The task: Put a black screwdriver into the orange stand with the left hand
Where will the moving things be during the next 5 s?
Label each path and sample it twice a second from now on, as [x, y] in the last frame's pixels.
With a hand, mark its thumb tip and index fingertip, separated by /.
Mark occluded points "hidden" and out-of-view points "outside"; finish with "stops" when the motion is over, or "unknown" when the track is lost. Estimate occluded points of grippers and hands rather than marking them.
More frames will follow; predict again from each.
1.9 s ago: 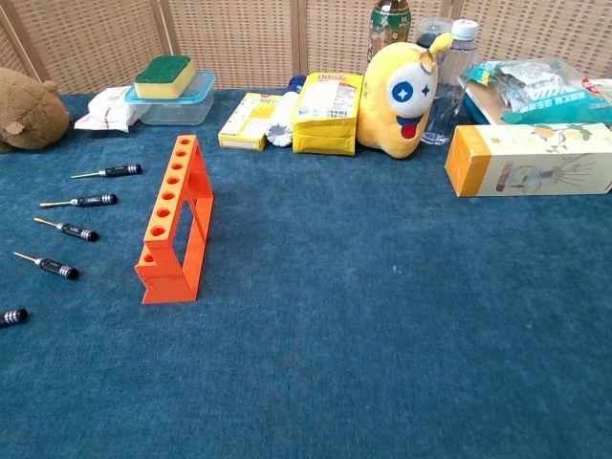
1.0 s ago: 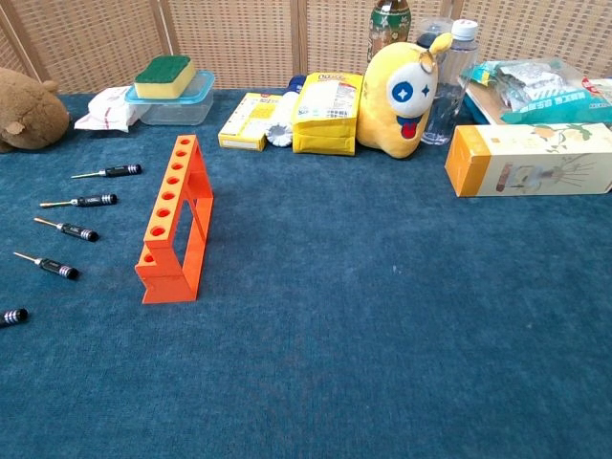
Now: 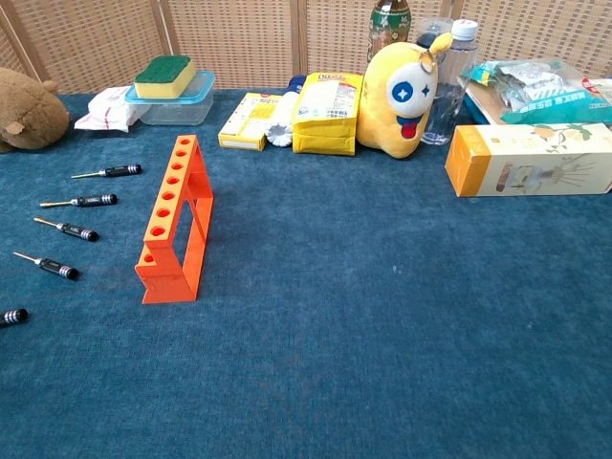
left robot hand: outside outside outside [0, 330]/[10, 296] [0, 332]/[12, 299] [0, 332]/[16, 297] [0, 335]/[9, 312] [0, 335]/[11, 310] [0, 333]/[14, 310] [0, 332]/[18, 312] [0, 330]/[17, 317]

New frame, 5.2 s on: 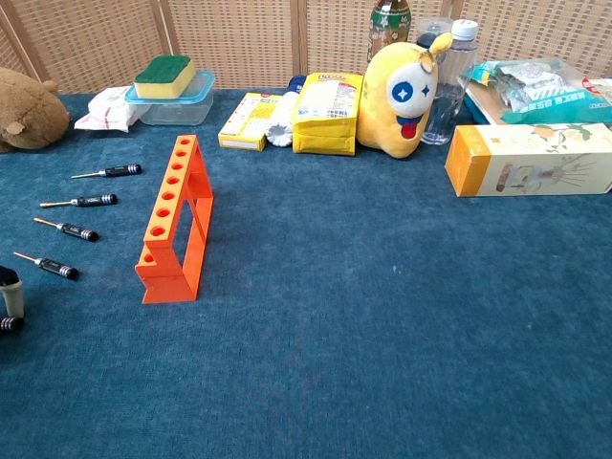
black screwdriver: [8, 325] [4, 314] hidden [2, 289] [5, 255] [25, 198] [67, 196] [102, 200] [119, 212] [120, 219] [121, 227]
left robot hand: [0, 330]/[16, 318] [0, 317]/[11, 309] [0, 296]/[0, 288] outside outside [7, 182]/[15, 171] [42, 187]/[64, 173] [80, 194]/[100, 179] [98, 206]/[119, 191] [99, 212]/[119, 198] [99, 220]/[118, 205]

